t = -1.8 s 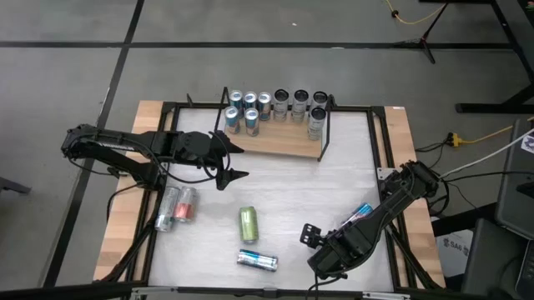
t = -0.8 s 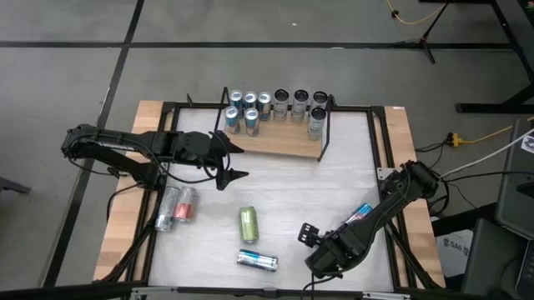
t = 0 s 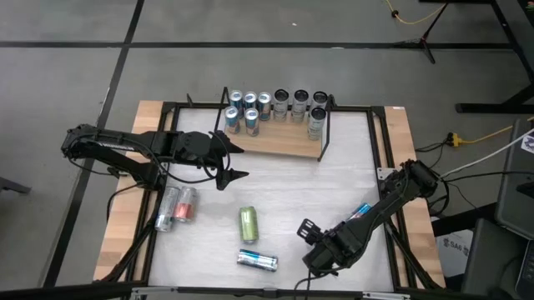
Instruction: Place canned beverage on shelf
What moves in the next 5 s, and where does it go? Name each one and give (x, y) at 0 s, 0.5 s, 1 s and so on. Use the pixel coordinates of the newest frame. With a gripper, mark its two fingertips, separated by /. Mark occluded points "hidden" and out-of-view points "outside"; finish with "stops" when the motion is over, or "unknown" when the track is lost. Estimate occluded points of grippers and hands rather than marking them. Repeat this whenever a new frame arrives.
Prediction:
robot's left gripper: (245, 152)/(249, 173) (245, 152)/(249, 173) (244, 146)/(249, 168) (237, 130)/(244, 153) stops
robot's right gripper: (322, 247)/(311, 238) (304, 231)/(298, 217) (288, 200)/(289, 186) (284, 181)/(290, 170) (280, 182)/(288, 169) (277, 180)/(283, 167) (280, 185)/(280, 170) (282, 185)/(278, 170) (287, 187)/(282, 172) (288, 187)/(284, 171) (289, 184)/(285, 169)

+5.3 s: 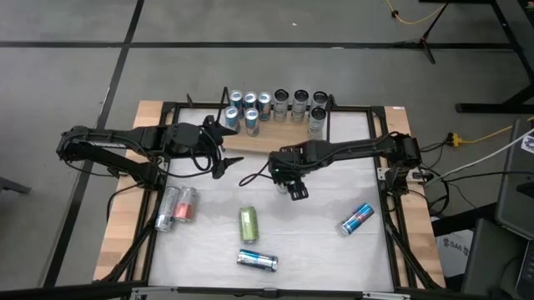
blue and silver Red Bull can: (283, 181) (283, 181) (279, 180) (274, 178) (265, 150) (266, 119) (270, 117) (272, 121) stops
robot's left gripper: (238, 133)/(244, 157) (238, 133)/(244, 157) (226, 127)/(231, 151) (204, 129)/(209, 153) (213, 144)/(214, 167) (213, 142)/(216, 163) (210, 136)/(216, 156) stops
robot's right gripper: (288, 186)/(285, 171) (288, 186)/(285, 171) (282, 184)/(280, 172) (277, 183)/(275, 170) (261, 157)/(263, 144) (274, 114)/(277, 101) (276, 116)/(279, 104) (273, 123)/(276, 112) (271, 124)/(274, 112) (267, 122)/(270, 109) (268, 120)/(271, 107)

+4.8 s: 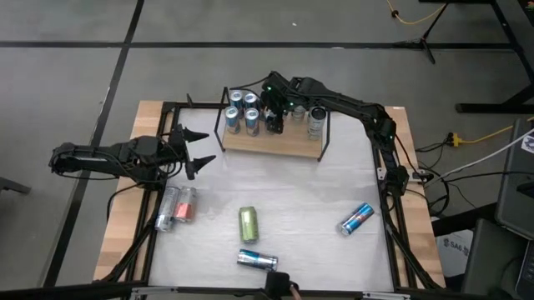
robot's left gripper: (210, 136)/(216, 156) (210, 136)/(216, 156) (210, 136)/(216, 156) (210, 136)/(216, 156) (210, 136)/(216, 156) (210, 136)/(216, 156) (210, 137)/(215, 152) (213, 141)/(217, 156) (213, 141)/(217, 157) (215, 149)/(216, 165) (215, 154)/(215, 170)
robot's right gripper: (267, 122)/(270, 109) (271, 112)/(274, 99) (284, 121)/(288, 108) (285, 132)/(289, 120) (272, 128)/(277, 116) (271, 129)/(275, 117) (277, 132)/(281, 120) (280, 145)/(285, 132) (274, 189)/(278, 174) (265, 241)/(268, 224) (260, 270)/(263, 252)

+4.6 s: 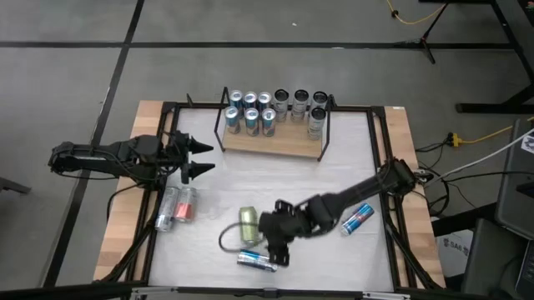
blue and silver Red Bull can: (257, 260) (257, 260) (258, 260) (255, 263) (253, 263) (253, 263) (250, 264) (248, 238) (246, 206) (244, 168) (242, 154)
robot's left gripper: (215, 149)/(216, 165) (215, 154)/(215, 171) (215, 154)/(215, 171) (215, 154)/(215, 171) (214, 155)/(215, 171) (214, 155)/(215, 172) (214, 155)/(215, 171) (213, 151)/(213, 167) (213, 152)/(213, 166) (214, 151)/(211, 160) (217, 143)/(217, 153)
robot's right gripper: (265, 246)/(268, 229) (261, 271)/(264, 253) (262, 268)/(265, 251) (261, 273)/(264, 256) (262, 272)/(265, 256) (262, 271)/(265, 257) (261, 271)/(263, 258) (255, 267)/(258, 253) (249, 219)/(258, 206) (253, 162)/(261, 154) (250, 158)/(257, 149)

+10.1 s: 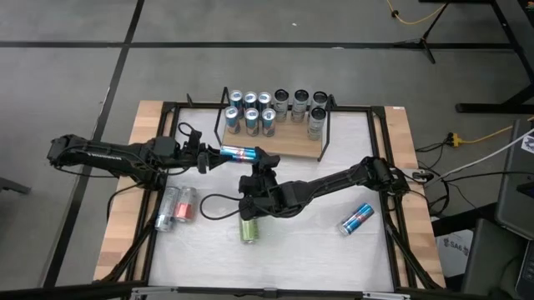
blue and silver Red Bull can: (242, 153) (242, 153) (242, 153) (242, 152) (242, 143) (243, 127) (248, 115) (241, 122) (235, 129) stops
robot's left gripper: (231, 153)/(232, 157) (231, 153)/(232, 156) (231, 153)/(232, 156) (231, 154)/(232, 157) (231, 146)/(232, 150) (228, 129)/(230, 132) (239, 108)/(243, 115) (233, 114)/(237, 123) (227, 120)/(229, 130) stops
robot's right gripper: (254, 156)/(258, 147) (253, 156)/(257, 147) (253, 157)/(257, 148) (251, 159)/(256, 146) (253, 158)/(262, 141) (287, 150)/(300, 132) (314, 138)/(329, 120) (326, 137)/(342, 120) (299, 158)/(307, 137) stops

